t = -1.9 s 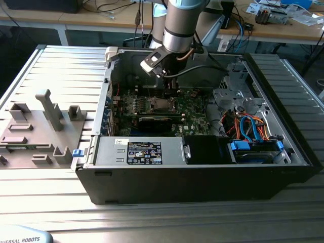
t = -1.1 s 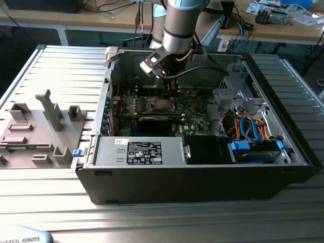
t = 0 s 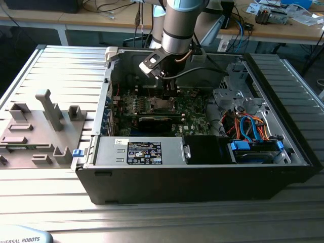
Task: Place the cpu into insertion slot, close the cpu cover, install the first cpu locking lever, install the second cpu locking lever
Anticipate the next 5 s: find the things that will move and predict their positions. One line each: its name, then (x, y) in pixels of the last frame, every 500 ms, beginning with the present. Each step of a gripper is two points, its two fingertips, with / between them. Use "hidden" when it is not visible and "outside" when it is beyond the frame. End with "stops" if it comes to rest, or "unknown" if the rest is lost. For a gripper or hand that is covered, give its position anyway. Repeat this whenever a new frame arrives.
metal cpu locking lever: (167, 101) (166, 101) (166, 101) (165, 101) (165, 101) (165, 102) (164, 102) (162, 103) (161, 104) stops
gripper: (165, 99)/(165, 99) (165, 99)/(165, 99) (164, 99)/(164, 99) (164, 100)/(164, 99) (163, 100)/(163, 100) (163, 100)/(163, 100) (162, 101)/(162, 101) (160, 101)/(160, 101) (158, 101)/(158, 101) stops

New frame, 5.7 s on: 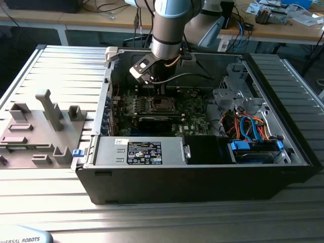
gripper: (157, 103)/(157, 102) (160, 102)/(160, 102) (163, 102)/(163, 102) (163, 101)/(163, 101) (164, 100)/(163, 100) (164, 100)/(164, 100) (164, 100)/(164, 100) stops

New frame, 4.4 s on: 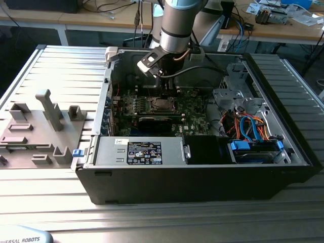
gripper: (164, 98)/(164, 98) (164, 97)/(164, 97) (164, 97)/(164, 97) (164, 97)/(164, 96) (164, 96)/(164, 96) (164, 96)/(164, 96) (164, 94)/(164, 94) (164, 93)/(164, 93) (165, 92)/(164, 92) stops

